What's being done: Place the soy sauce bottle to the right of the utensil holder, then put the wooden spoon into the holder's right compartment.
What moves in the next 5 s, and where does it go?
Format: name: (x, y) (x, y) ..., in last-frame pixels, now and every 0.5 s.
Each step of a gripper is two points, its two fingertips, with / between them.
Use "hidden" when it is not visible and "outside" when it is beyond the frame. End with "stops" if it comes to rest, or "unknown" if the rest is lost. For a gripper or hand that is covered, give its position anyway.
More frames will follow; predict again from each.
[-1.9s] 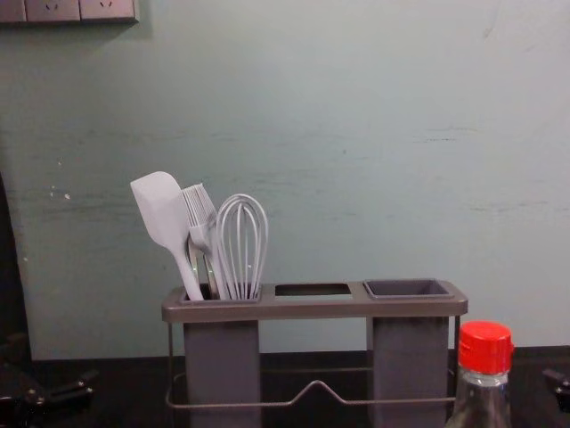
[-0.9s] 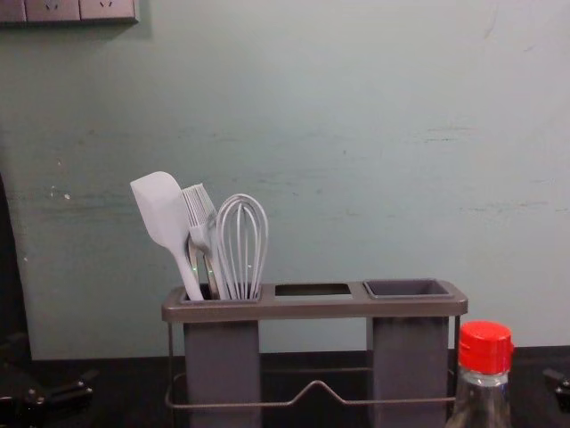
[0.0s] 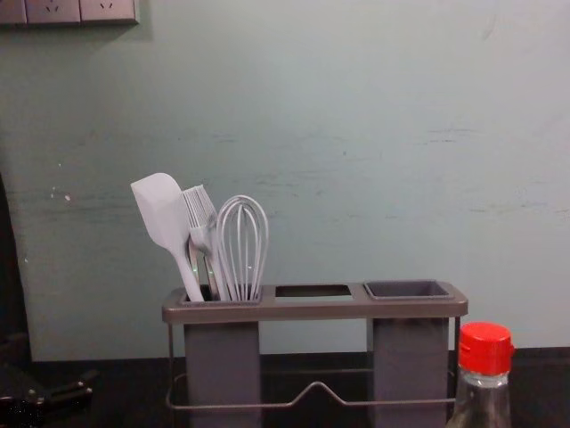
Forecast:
soy sauce bottle with red cap: (482, 410) (482, 410) (482, 410) (482, 410) (482, 410) (482, 410) (502, 397) (538, 381) (558, 373) (552, 365) (536, 358)
right gripper: outside outside outside (460, 382)/(510, 337) (435, 366)/(481, 325) (441, 353)/(474, 323) (478, 312)/(503, 292) (522, 281)/(545, 264) (547, 268)/(568, 254) (537, 263)/(560, 250) (514, 261)/(537, 249)

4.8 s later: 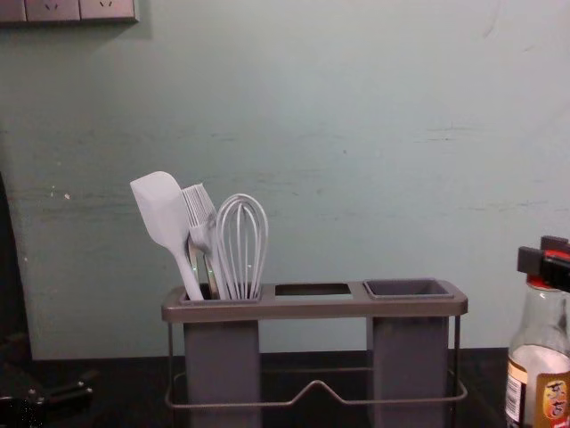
soy sauce bottle with red cap: (543, 359) (524, 356) (505, 353) (494, 354) (488, 356) stops
right gripper: (522, 259)/(544, 247) (503, 263)/(525, 251) (484, 267)/(506, 255) (473, 266)/(499, 253) (467, 257)/(503, 240) (469, 242)/(517, 222) (473, 234)/(526, 211) (472, 234)/(525, 210) (477, 244)/(533, 220) (485, 259)/(545, 235) outside

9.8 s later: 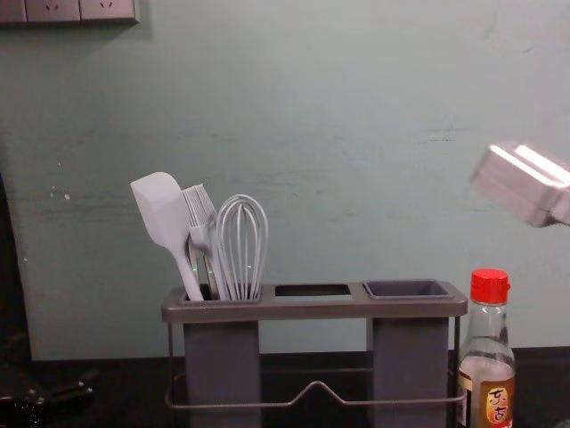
wooden spoon: hidden hidden hidden hidden (486, 373) (518, 246) (513, 160) (462, 135) (412, 111) (389, 136) (376, 164)
right gripper: outside outside outside outside outside (431, 216)/(513, 169) (429, 113)/(519, 65) (390, 83)/(474, 42) (351, 53)/(428, 18) (332, 79)/(405, 50) (321, 107)/(391, 80)

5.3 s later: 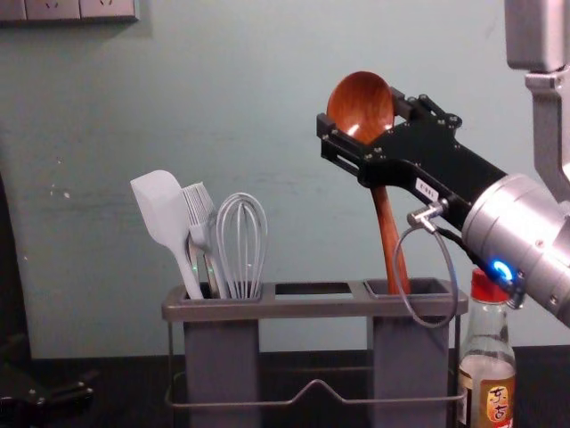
wooden spoon: (377, 182) (382, 207) (387, 226) (392, 246) (390, 281) (388, 299) stops
right gripper: (322, 125)/(392, 98) (328, 149)/(398, 123) (332, 170)/(401, 143) (336, 192)/(405, 163) (340, 203)/(412, 171) (348, 176)/(425, 144) (388, 147)/(474, 113) outside outside outside (556, 336)/(568, 299)

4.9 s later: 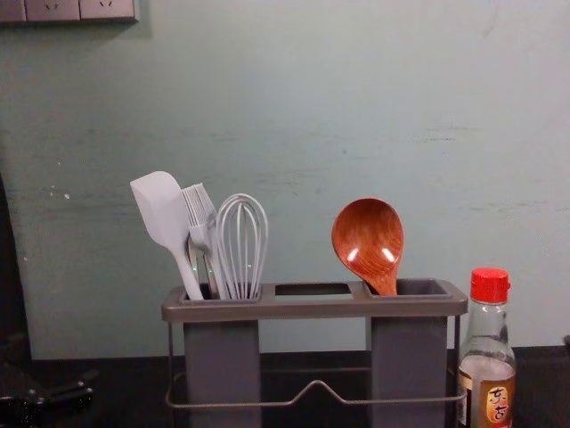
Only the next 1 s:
right gripper: (566, 341)/(568, 303) (513, 317)/(568, 282) (503, 319)/(568, 286)

